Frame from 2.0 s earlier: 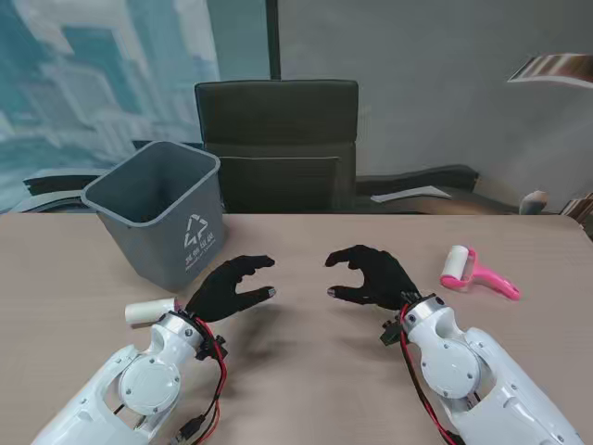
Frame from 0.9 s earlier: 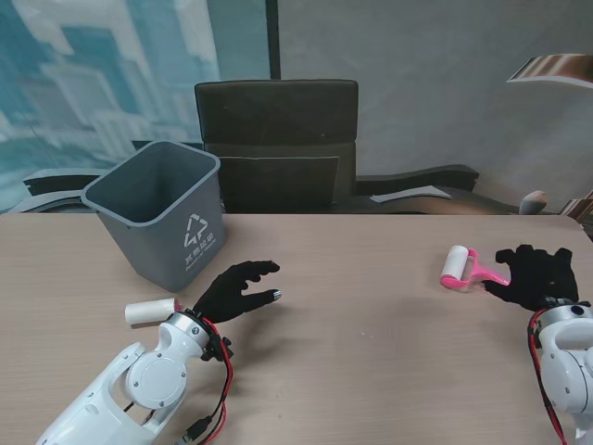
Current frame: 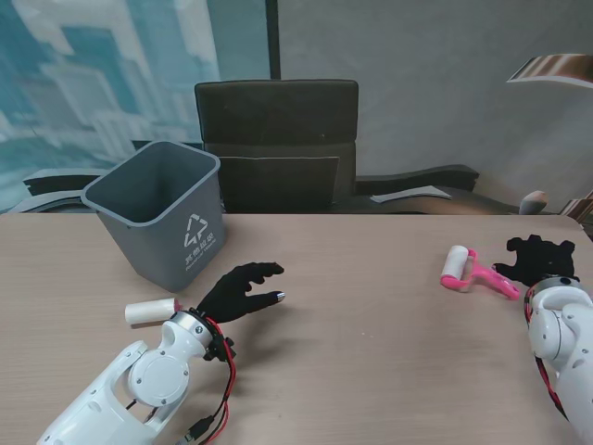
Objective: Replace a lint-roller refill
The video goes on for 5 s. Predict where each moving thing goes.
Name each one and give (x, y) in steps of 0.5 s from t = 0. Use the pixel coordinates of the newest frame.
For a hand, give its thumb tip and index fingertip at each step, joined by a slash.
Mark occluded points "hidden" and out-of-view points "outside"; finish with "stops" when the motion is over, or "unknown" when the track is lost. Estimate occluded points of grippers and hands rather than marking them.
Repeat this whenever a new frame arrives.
pink lint-roller handle: (480, 275) (482, 271) (483, 267) (481, 264) (455, 256) (421, 246) (347, 257) (324, 260) (313, 267) (304, 273) (302, 275)
white roll with pink caps: (455, 264) (456, 262) (458, 259) (463, 252) (433, 247) (394, 242) (312, 262) (291, 269) (281, 275) (272, 280) (273, 279)
left robot hand: (284, 296)/(284, 270) (284, 296)/(284, 270) (284, 297)/(283, 271) (283, 297)/(283, 270) (283, 296)/(282, 269) (283, 296)/(282, 269) (285, 286)/(283, 268) (281, 278)/(281, 271) (288, 280)/(274, 274) (288, 286)/(266, 265) (288, 287)/(269, 261)
right robot hand: (493, 267)/(508, 248) (490, 272)/(500, 255) (487, 278)/(493, 260) (483, 287)/(487, 260) (458, 275)/(460, 250) (428, 257)/(425, 238) (351, 262)/(342, 242) (329, 264)/(319, 246) (314, 272)/(303, 253) (307, 282)/(296, 260) (302, 291)/(290, 273)

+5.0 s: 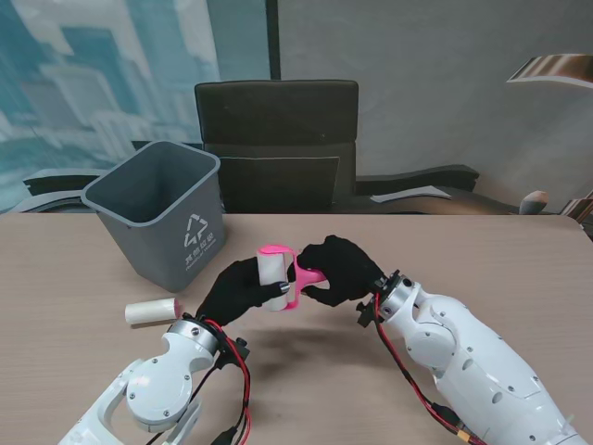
pink lint-roller handle: (302, 275) (300, 273) (300, 273) (301, 272) (302, 273) (303, 276) (304, 279) (310, 284) (337, 291) stops
white roll with pink caps: (273, 279) (271, 278) (273, 279) (274, 279) (275, 281) (277, 286) (278, 287) (280, 288) (260, 273) (210, 210) (170, 166)
left robot hand: (288, 287)/(269, 261) (287, 288)/(267, 261) (289, 290)/(270, 262) (290, 290)/(271, 262) (291, 292)/(271, 265) (296, 299)/(273, 268) (296, 302)/(274, 269) (298, 304)/(272, 264) (277, 294)/(252, 250) (227, 230)/(200, 184) (185, 184)/(159, 140)
right robot hand: (302, 291)/(290, 273) (296, 299)/(288, 270) (284, 266)/(288, 254) (288, 256)/(287, 248) (287, 257)/(286, 248) (289, 261)/(284, 251) (289, 264)/(289, 252) (295, 278)/(296, 266) (292, 286)/(309, 266) (298, 286)/(313, 269) (298, 284)/(312, 270)

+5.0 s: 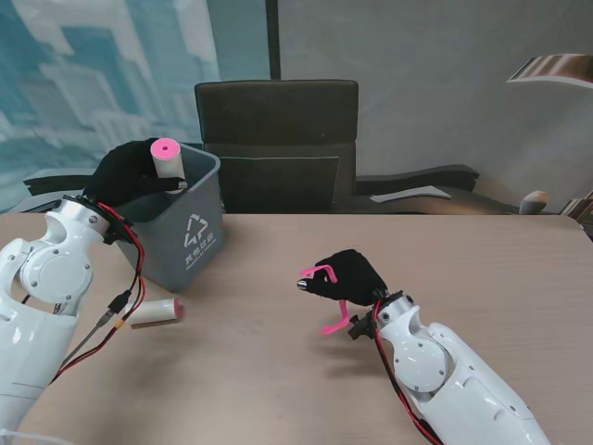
white roll with pink caps: (170, 166) (149, 155) hidden hidden hidden hidden hidden hidden hidden hidden hidden
left robot hand: (185, 184)/(159, 140) (163, 172)/(152, 129) (161, 175)/(146, 118) (171, 257)/(174, 219) (179, 335)/(186, 303) (173, 345)/(177, 309) (164, 326)/(166, 290) (149, 324)/(151, 286) (142, 325)/(145, 284) (141, 325)/(142, 285) (144, 328)/(144, 289)

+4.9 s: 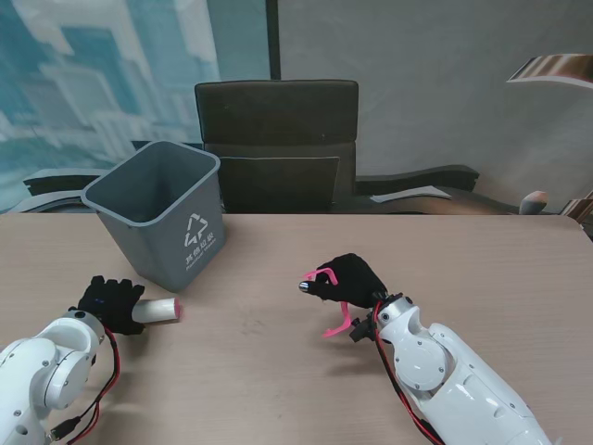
pink lint-roller handle: (341, 296) (342, 296) (342, 296) (343, 295) (347, 295) (351, 291) (338, 283) (332, 278) stops
white roll with pink caps: (152, 311) (152, 311) (155, 307) (159, 316) (183, 334) (229, 294) (270, 263) (282, 263) (281, 265) (286, 268) (294, 273)
left robot hand: (144, 327)/(144, 288) (147, 329)/(144, 294) (152, 324)/(148, 291) (154, 333)/(152, 298) (178, 353)/(175, 310) (233, 320)/(216, 284) (277, 290)/(254, 258) (297, 294)/(272, 256) (302, 296)/(275, 259) (311, 298)/(281, 263) (320, 304)/(289, 269)
right robot hand: (299, 286)/(314, 273) (300, 286)/(314, 273) (300, 286)/(314, 273) (302, 285)/(316, 272) (305, 283)/(320, 270) (312, 274)/(325, 267) (308, 263)/(320, 279) (306, 257)/(317, 280) stops

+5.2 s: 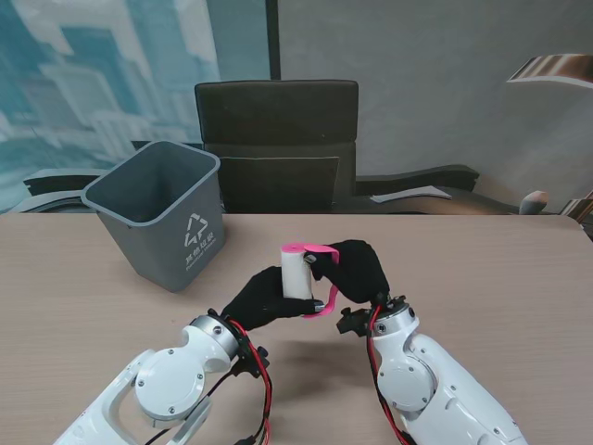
pink lint-roller handle: (331, 276) (328, 276) (328, 276) (327, 276) (325, 276) (323, 277) (323, 277) (322, 274) (320, 273) (317, 283) (317, 287)
white roll with pink caps: (296, 275) (297, 276) (298, 278) (299, 280) (296, 281) (296, 283) (297, 281) (296, 279) (291, 276) (285, 281) (284, 284)
left robot hand: (322, 306)/(291, 271) (325, 306)/(291, 271) (327, 309)/(292, 273) (328, 312)/(293, 274) (326, 313)/(291, 274) (325, 314)/(290, 275) (325, 314)/(291, 275) (321, 311)/(291, 272) (313, 308)/(288, 267) (301, 309)/(285, 266) (298, 310)/(285, 268)
right robot hand: (306, 257)/(316, 276) (303, 256)/(314, 276) (302, 255)/(313, 276) (301, 255)/(312, 276) (298, 257)/(310, 273) (295, 261)/(311, 252) (293, 267)/(311, 254) (296, 265)/(308, 250) (303, 257)/(304, 243) (314, 253)/(311, 248) (308, 267)/(310, 257)

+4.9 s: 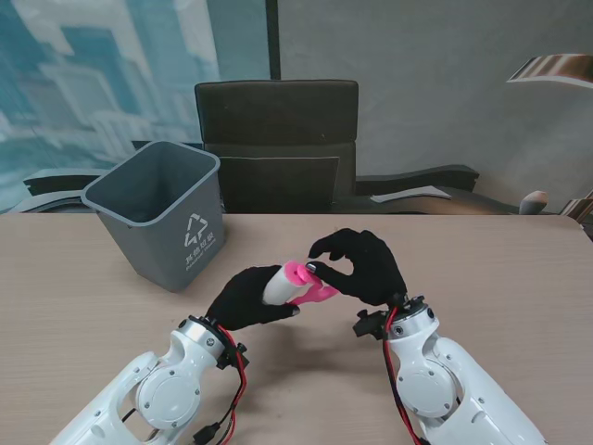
pink lint-roller handle: (317, 286) (316, 287) (315, 286) (313, 286) (311, 284) (309, 282) (307, 280) (312, 276) (317, 275) (321, 275) (325, 274)
white roll with pink caps: (284, 284) (284, 286) (283, 284) (283, 284) (282, 283) (280, 281) (277, 279) (283, 276) (287, 275) (291, 276) (294, 275)
left robot hand: (298, 310)/(285, 268) (298, 310)/(284, 269) (298, 309)/(283, 268) (299, 309)/(283, 268) (298, 308)/(281, 267) (295, 304)/(278, 264) (293, 300)/(274, 261) (305, 301)/(283, 262) (312, 301)/(287, 265) (317, 302)/(292, 267) (317, 303)/(296, 265)
right robot hand: (308, 266)/(309, 256) (308, 269)/(310, 260) (307, 270)/(309, 262) (303, 271)/(305, 263) (305, 278)/(304, 265) (311, 290)/(308, 267) (318, 302)/(312, 269) (315, 294)/(301, 254) (320, 289)/(304, 253) (324, 289)/(313, 257) (331, 287)/(312, 267)

